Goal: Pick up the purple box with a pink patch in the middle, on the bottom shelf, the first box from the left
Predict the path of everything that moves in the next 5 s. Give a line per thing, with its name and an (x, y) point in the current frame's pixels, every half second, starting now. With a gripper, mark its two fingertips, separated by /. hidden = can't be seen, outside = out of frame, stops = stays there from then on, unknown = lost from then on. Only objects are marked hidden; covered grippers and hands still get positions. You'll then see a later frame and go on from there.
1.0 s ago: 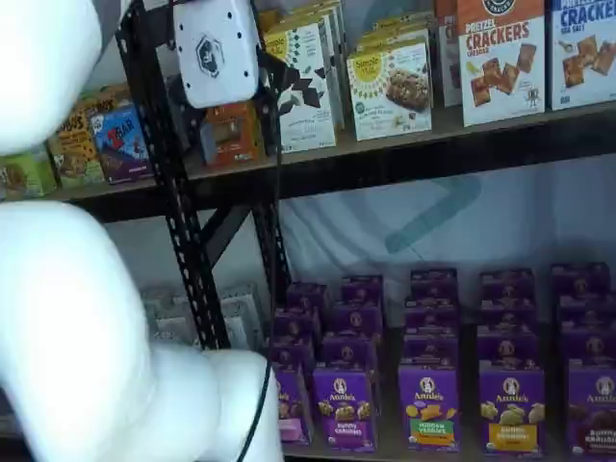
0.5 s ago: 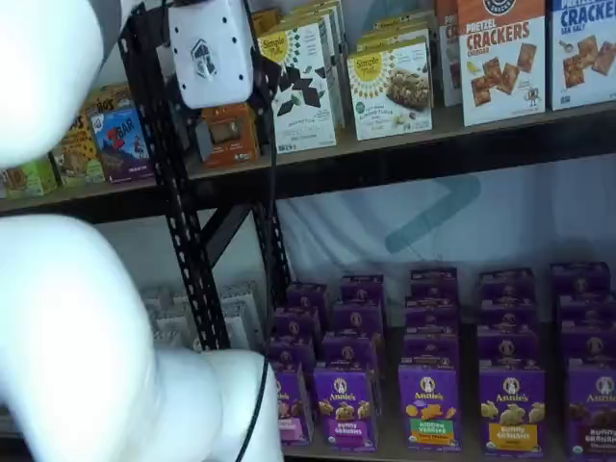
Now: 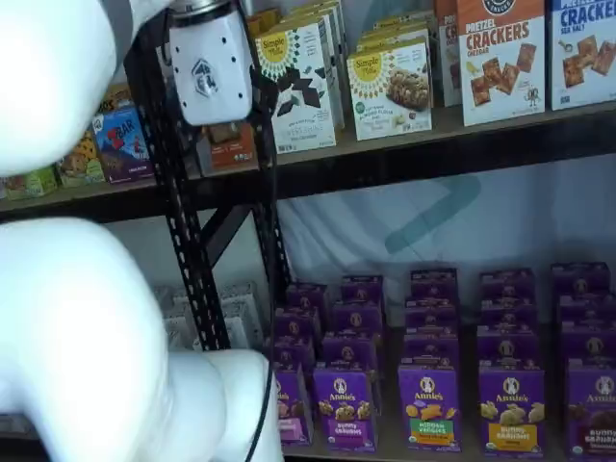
gripper: (208, 166)/(262, 161) (211, 201)/(262, 199) (219, 226)/(268, 227) (224, 245)/(271, 246) (226, 258)/(272, 259) (232, 279)/(275, 278) (240, 297)/(282, 296) (249, 310)/(290, 309) (253, 320)/(293, 320) (258, 330)/(296, 330) (263, 333)/(300, 332)

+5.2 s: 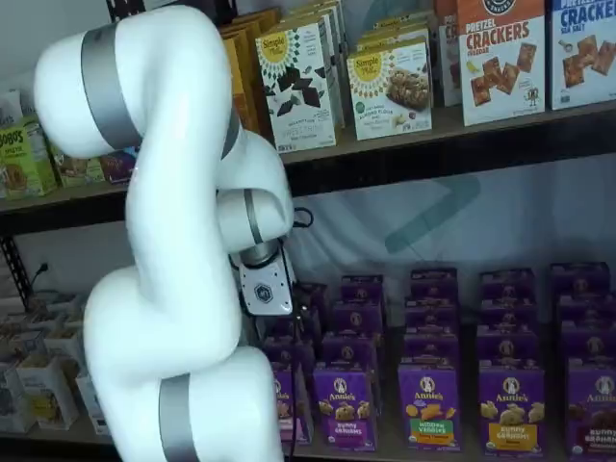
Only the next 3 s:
gripper: (264, 332)/(301, 331) (270, 333)/(306, 331) (269, 340)/(305, 338) (261, 353)/(296, 353) (256, 371)/(290, 371) (249, 372)/(282, 373) (247, 365)/(280, 367)

